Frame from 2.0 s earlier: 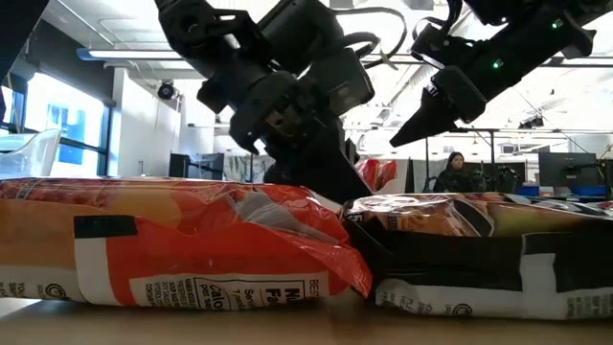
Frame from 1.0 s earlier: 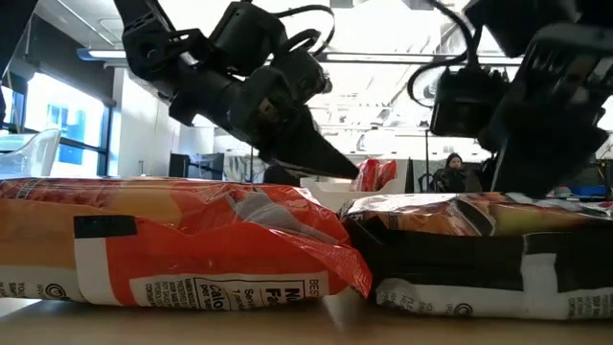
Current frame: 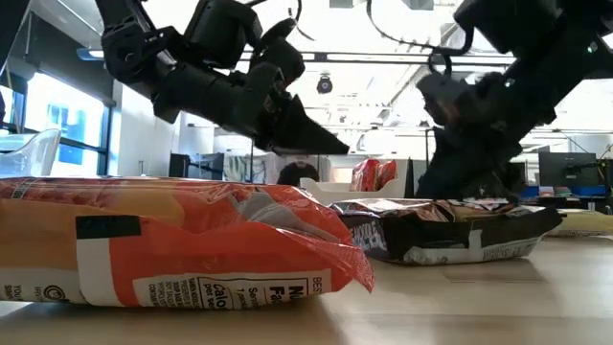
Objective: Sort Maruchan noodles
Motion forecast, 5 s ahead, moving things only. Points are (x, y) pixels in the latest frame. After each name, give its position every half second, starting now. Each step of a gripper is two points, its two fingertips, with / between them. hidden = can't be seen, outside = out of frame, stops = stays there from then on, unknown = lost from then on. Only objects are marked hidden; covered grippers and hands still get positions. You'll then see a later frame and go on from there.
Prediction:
black noodle packet: (443, 231) (428, 229) (414, 226) (398, 223) (383, 219) (383, 219) (382, 219) (377, 216) (366, 203) (362, 181) (363, 174)
robot's left gripper: (347, 152)/(347, 152) (342, 145)/(342, 145) (338, 151)/(338, 151) (331, 162)/(331, 162) (332, 158)/(332, 157) (360, 170)/(363, 172) (396, 199)/(399, 217) (403, 221)/(406, 230) (391, 209)/(391, 209) (387, 143)/(387, 143) (389, 131)/(389, 131)
robot's right gripper: (415, 201)/(415, 201) (433, 179)/(433, 181) (392, 191)/(392, 191) (370, 212)/(370, 212) (357, 173)/(357, 173) (380, 124)/(380, 124) (396, 111)/(396, 112) (400, 118)/(401, 127) (430, 148)/(422, 150) (426, 173)/(413, 155) (378, 196)/(376, 181)

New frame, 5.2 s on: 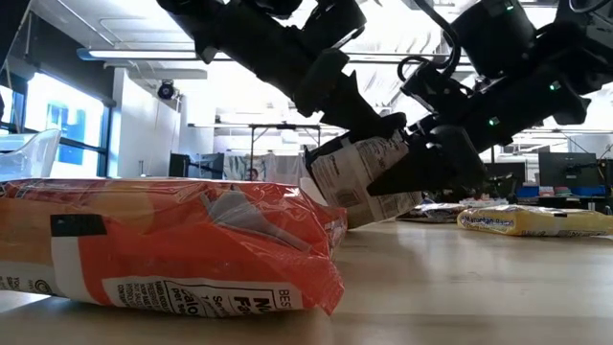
black noodle packet: (364, 173) (367, 169) (384, 143) (436, 92) hidden hidden hidden hidden hidden hidden hidden
robot's left gripper: (388, 133)/(388, 133) (389, 131)/(390, 131) (344, 110)/(346, 107) (290, 78)/(291, 72) (289, 85)/(290, 79) (289, 85)/(290, 79) (288, 86)/(290, 80) (288, 86)/(290, 81) (288, 86)/(290, 80) (287, 95)/(288, 88) (275, 135)/(274, 131)
robot's right gripper: (369, 190)/(368, 180) (369, 187)/(368, 181) (383, 155)/(381, 154) (462, 74)/(458, 80) outside outside outside outside outside (549, 78)/(546, 80) (389, 138)/(389, 139)

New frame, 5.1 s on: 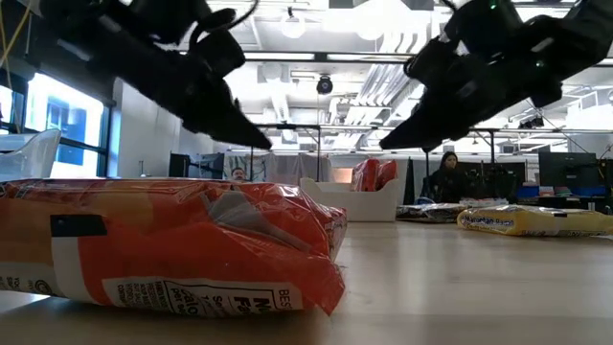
red-orange noodle packet: hidden hidden hidden hidden (267, 188) (266, 166) (261, 161) (262, 162) (263, 139) (307, 110) (341, 131)
robot's left gripper: (271, 145)/(269, 143) (241, 174)/(231, 180) (258, 211)/(249, 224) (254, 210)/(254, 210) (273, 164)/(273, 164) (280, 137)/(280, 137) (277, 134)/(277, 134) (280, 131)/(280, 131) (261, 100)/(263, 101) (234, 51)/(235, 50) (228, 74)/(228, 73)
robot's right gripper: (383, 143)/(383, 144) (377, 149)/(377, 149) (377, 148)/(377, 148) (377, 147)/(377, 150) (347, 143)/(362, 187) (277, 143)/(287, 192) (263, 144)/(275, 193) (267, 156)/(271, 179) (271, 131)/(270, 147) (296, 78)/(297, 90) (346, 110)/(354, 113)

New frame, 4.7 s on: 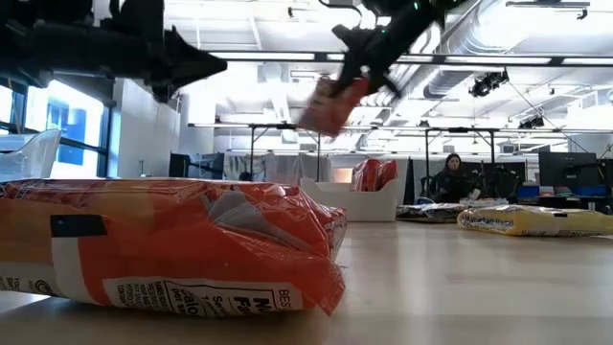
red-orange noodle packet: (333, 104) (347, 149) (350, 172) (350, 180) (351, 183) (352, 185) stops
robot's left gripper: (227, 65)/(227, 65) (228, 76)/(228, 76) (228, 78)/(228, 77) (228, 78)/(228, 78) (228, 78)/(228, 78) (228, 81)/(228, 80) (228, 81)/(228, 81) (228, 82)/(228, 82) stops
robot's right gripper: (326, 94)/(332, 101) (345, 138)/(353, 140) (347, 160)/(355, 161) (345, 172)/(353, 172) (346, 176)/(354, 176) (343, 172)/(359, 171) (338, 153)/(354, 152) (329, 159)/(329, 159) (341, 171)/(341, 171) (335, 139)/(335, 139) (341, 128)/(341, 128)

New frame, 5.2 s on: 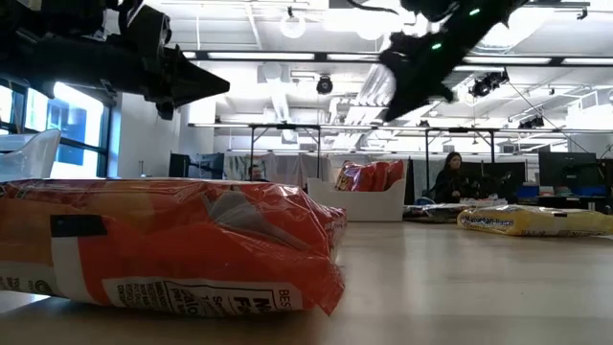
yellow Maruchan noodle packet: (536, 221) (536, 221) (497, 221) (466, 220) (454, 220) (380, 219) (375, 220) (371, 221) (366, 221) (364, 219) (363, 216)
robot's left gripper: (230, 86)/(230, 86) (231, 88)/(231, 88) (231, 89)/(231, 89) (231, 90)/(231, 89) (242, 100)/(242, 99) (299, 120)/(299, 119) (353, 156)/(354, 156) (362, 186)/(364, 198) (355, 207)/(352, 222) (351, 213)/(349, 221) (337, 176)/(337, 177)
robot's right gripper: (379, 121)/(379, 121) (490, 169)/(490, 169) (487, 210)/(487, 210) (460, 185)/(460, 185) (494, 223)/(494, 223) (444, 194)/(444, 194) (441, 194)/(441, 194) (434, 210)/(434, 210) (400, 225)/(400, 225) (394, 220)/(394, 220) (412, 188)/(412, 188)

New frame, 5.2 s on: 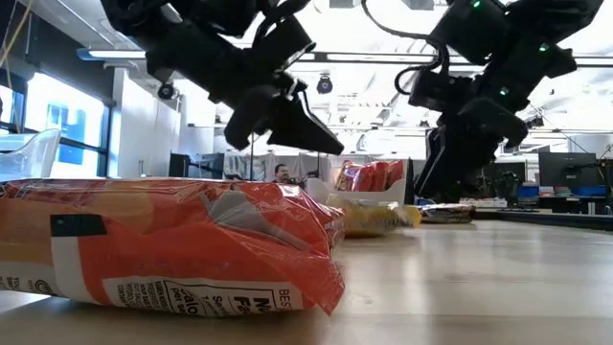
yellow Maruchan noodle packet: (362, 215) (360, 218) (360, 218) (360, 218) (357, 207) (346, 195) (332, 195) (292, 173) (248, 147) (246, 150) (244, 151)
robot's left gripper: (341, 151)/(341, 151) (331, 167)/(330, 168) (329, 193)/(323, 207) (325, 204)/(324, 205) (329, 190)/(329, 190) (336, 162)/(336, 162) (334, 157)/(334, 157) (302, 94)/(302, 92) (259, 103)/(261, 82) (259, 118)/(271, 94) (257, 133)/(264, 133)
robot's right gripper: (422, 195)/(416, 194) (413, 221)/(399, 195) (401, 213)/(390, 191) (402, 214)/(389, 193) (406, 212)/(389, 181) (388, 225)/(379, 186) (376, 210)/(375, 204) (344, 170)/(344, 170) (298, 147)/(298, 147) (292, 143)/(292, 143) (286, 136)/(286, 136)

